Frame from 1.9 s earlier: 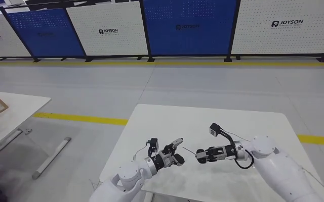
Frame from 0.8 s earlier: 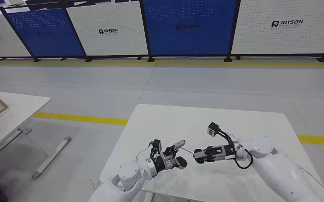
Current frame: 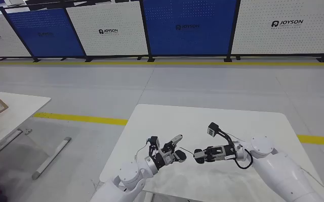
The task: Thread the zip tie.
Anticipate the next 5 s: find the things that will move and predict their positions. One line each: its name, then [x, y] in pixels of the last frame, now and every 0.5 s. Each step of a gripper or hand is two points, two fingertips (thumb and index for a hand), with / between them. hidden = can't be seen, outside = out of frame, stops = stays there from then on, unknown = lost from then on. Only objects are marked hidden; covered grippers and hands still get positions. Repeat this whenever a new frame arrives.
robot's left gripper: [184, 153]/[181, 133] [186, 152]/[185, 143] [188, 149]/[188, 147] [188, 153]/[187, 141] [180, 146]/[176, 131] [186, 155]/[184, 138] [188, 152]/[187, 143] [189, 151]/[188, 143] [189, 148]/[189, 148] [187, 146]/[187, 145] [185, 143]/[185, 143]
robot's right gripper: [193, 156]/[193, 156] [193, 156]/[193, 156] [193, 156]/[193, 156] [193, 156]/[193, 156] [193, 156]/[193, 156] [193, 156]/[193, 156] [193, 156]/[193, 156] [193, 156]/[193, 156] [193, 156]/[193, 156] [196, 153]/[195, 158] [209, 142]/[202, 158]

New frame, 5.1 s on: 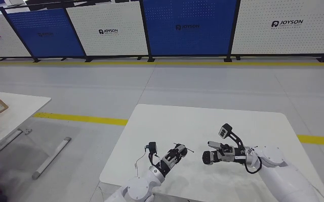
black zip tie: [184, 147] [181, 146] [182, 146] [183, 147] [183, 148] [184, 150] stops
robot's left gripper: [185, 143]/[185, 143] [182, 142]/[182, 142] [183, 143]/[183, 143] [184, 144]/[184, 144] [186, 145]/[186, 145] [186, 146]/[186, 146] [185, 156]/[184, 140] [186, 157]/[184, 140] [185, 157]/[183, 142] [187, 150]/[187, 149] [187, 153]/[187, 147]
robot's right gripper: [209, 142]/[202, 158] [205, 146]/[203, 162] [200, 149]/[199, 163] [193, 149]/[196, 162] [191, 151]/[193, 159] [191, 157]/[191, 157] stops

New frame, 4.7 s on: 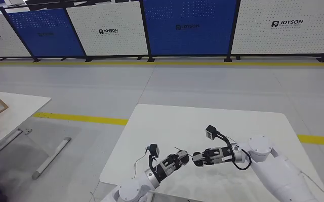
black zip tie: [184, 152] [184, 152] [184, 152] [184, 152] [183, 151] [178, 148] [172, 145] [166, 142] [165, 141] [168, 142] [177, 151]
robot's left gripper: [187, 150]/[187, 150] [187, 150]/[186, 146] [187, 151]/[187, 148] [186, 150]/[186, 150] [185, 150]/[185, 150] [183, 147]/[183, 146] [177, 150]/[177, 150] [166, 137]/[166, 137] [167, 137]/[167, 137] [168, 136]/[168, 136] [179, 148]/[179, 148]
robot's right gripper: [192, 159]/[192, 159] [192, 159]/[192, 159] [192, 159]/[192, 159] [191, 159]/[191, 159] [210, 147]/[207, 160] [212, 146]/[208, 160] stops

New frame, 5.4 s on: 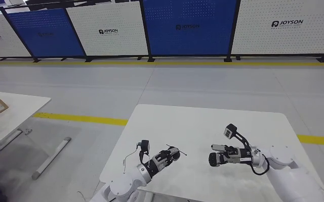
black zip tie: [176, 149] [177, 148] [171, 136] [169, 136] [175, 146] [178, 151] [179, 152] [182, 153] [181, 150] [179, 147] [179, 147]
robot's left gripper: [179, 147]/[179, 147] [182, 146]/[182, 146] [168, 131]/[168, 131] [172, 133]/[172, 133] [179, 147]/[179, 147] [183, 147]/[183, 146] [178, 150]/[177, 150] [186, 151]/[186, 151] [180, 143]/[180, 143] stops
robot's right gripper: [212, 146]/[208, 160] [212, 146]/[208, 160] [212, 146]/[208, 160] [212, 146]/[208, 160] [212, 146]/[208, 160] [212, 146]/[208, 160] [212, 146]/[208, 160] [212, 146]/[208, 160] [212, 146]/[208, 160] [211, 146]/[208, 160] [213, 148]/[227, 156]

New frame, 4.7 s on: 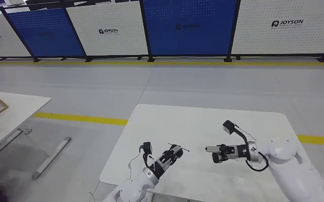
robot's right gripper: [206, 148]/[212, 157] [213, 148]/[227, 156] [221, 142]/[240, 151] [226, 142]/[250, 151] [236, 138]/[263, 147] [236, 138]/[263, 147] [235, 146]/[261, 146] [236, 149]/[262, 148] [235, 152]/[261, 151] [231, 156]/[257, 155] [233, 152]/[259, 152]

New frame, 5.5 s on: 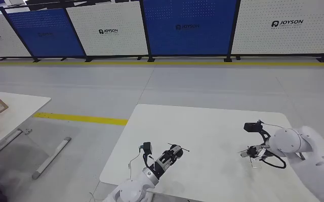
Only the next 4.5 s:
black zip tie: [250, 157] [250, 157] [250, 157] [250, 157] [249, 156] [248, 152] [250, 151] [254, 152] [252, 148] [249, 148]
robot's right gripper: [240, 155]/[259, 155] [245, 155]/[257, 156] [246, 155]/[255, 156] [245, 156]/[254, 158] [247, 157]/[250, 157] [247, 153]/[247, 153] [251, 152]/[251, 152] [252, 155]/[252, 155] [254, 142]/[254, 142] [247, 147]/[247, 147]

